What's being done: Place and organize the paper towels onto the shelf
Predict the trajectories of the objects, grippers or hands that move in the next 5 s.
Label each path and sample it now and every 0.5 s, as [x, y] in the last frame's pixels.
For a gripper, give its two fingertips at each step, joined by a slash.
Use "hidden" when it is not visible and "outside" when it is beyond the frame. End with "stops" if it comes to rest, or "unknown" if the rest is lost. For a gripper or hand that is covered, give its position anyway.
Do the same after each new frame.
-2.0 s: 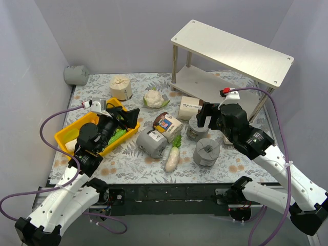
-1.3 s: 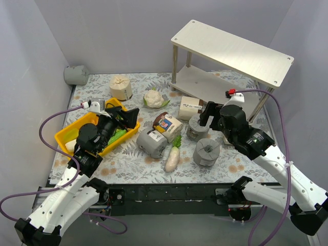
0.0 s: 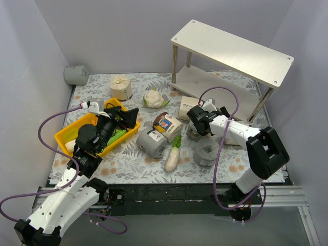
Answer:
robot's right gripper: [223, 129]/[236, 123] [227, 130]/[238, 125] [227, 131]/[239, 126] [228, 131]/[240, 126] [230, 131]/[237, 128] [230, 125]/[237, 124] [231, 127]/[242, 129] [236, 127]/[249, 132] [238, 128]/[252, 135] [241, 130]/[253, 137] [241, 131]/[245, 133]

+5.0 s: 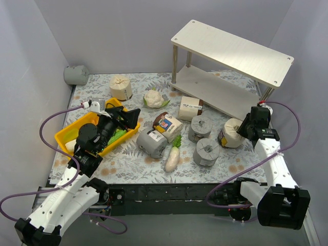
cream wrapped paper roll: [231, 133] [210, 83] [214, 42] [219, 39] [217, 39] [218, 39] [219, 39] [215, 34] [209, 28] [206, 24] [202, 23]
robot's right gripper: [240, 130]/[245, 132] [220, 74]/[225, 75] [228, 40]/[234, 41] [230, 33]/[239, 35] [230, 28]/[242, 31] [226, 29]/[242, 30] [220, 47]/[234, 45] [216, 45]/[227, 43] [210, 39]/[220, 38] [205, 39]/[214, 38] [201, 39]/[210, 37]

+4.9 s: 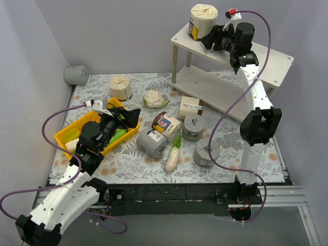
cream wrapped paper roll: [191, 109] [191, 109] [191, 109] [191, 109] [191, 109] [193, 109] [194, 109] hidden [178, 93] [208, 54] [230, 35]
robot's left gripper: [123, 107]/[139, 108] [122, 107]/[139, 108] [114, 106]/[131, 105] [107, 106]/[124, 104] stops
robot's right gripper: [201, 39]/[210, 38] [202, 41]/[212, 40] [181, 67]/[195, 65] [175, 100]/[189, 94] [179, 103]/[191, 97] [182, 107]/[192, 101] [187, 106]/[193, 102] [186, 95]/[192, 93] [181, 85]/[187, 84] [205, 39]/[214, 38] [237, 30]/[245, 31]

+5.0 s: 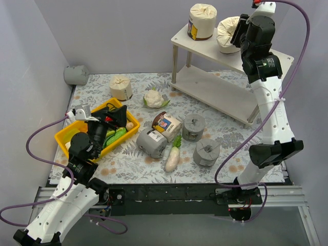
robot's right gripper: [237, 30]/[245, 31] [237, 25]/[254, 28] [237, 39]/[254, 40] [230, 46]/[247, 44] [225, 44]/[240, 42] [225, 41]/[240, 39] [226, 53]/[242, 53] [182, 125]/[190, 112] [175, 137]/[177, 122] [177, 138]/[176, 126] [175, 135]/[174, 123]

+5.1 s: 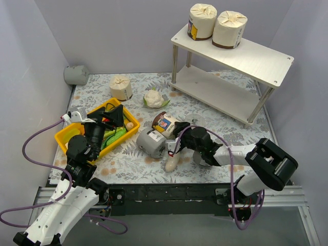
cream wrapped paper roll: [167, 126] [166, 125] [166, 119] [171, 100] [205, 71] [242, 50] [253, 50] [255, 45] [256, 44] [255, 42] [254, 40]
robot's right gripper: [174, 134]/[174, 123] [171, 131]/[172, 123] [171, 125]/[172, 120] [173, 97]/[177, 93] [203, 65]/[210, 63] [252, 50]/[260, 50] [257, 49]/[267, 52] [261, 41]/[273, 44] [263, 39]/[275, 42] [261, 36]/[273, 39] [258, 33]/[270, 36]

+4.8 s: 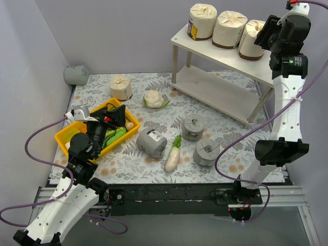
cream wrapped paper roll: [120, 88] [120, 88] [120, 88] [120, 88] [120, 88] [121, 88] [124, 82] [139, 81] [165, 102] [166, 105] [166, 105]
robot's left gripper: [107, 106]/[124, 104] [107, 106]/[124, 104] [110, 107]/[128, 103] [105, 92]/[118, 82] [110, 92]/[121, 83] [110, 90]/[119, 84] [113, 86]/[119, 83] [121, 70]/[127, 68] [155, 98]/[161, 98] stops
robot's right gripper: [259, 33]/[270, 36] [255, 34]/[275, 38] [243, 59]/[264, 61] [218, 101]/[235, 99] [216, 104]/[232, 100] [215, 102]/[231, 99] [216, 102]/[232, 99] [211, 103]/[226, 101] [176, 97]/[191, 94] [166, 97]/[181, 95] [165, 99]/[177, 98]

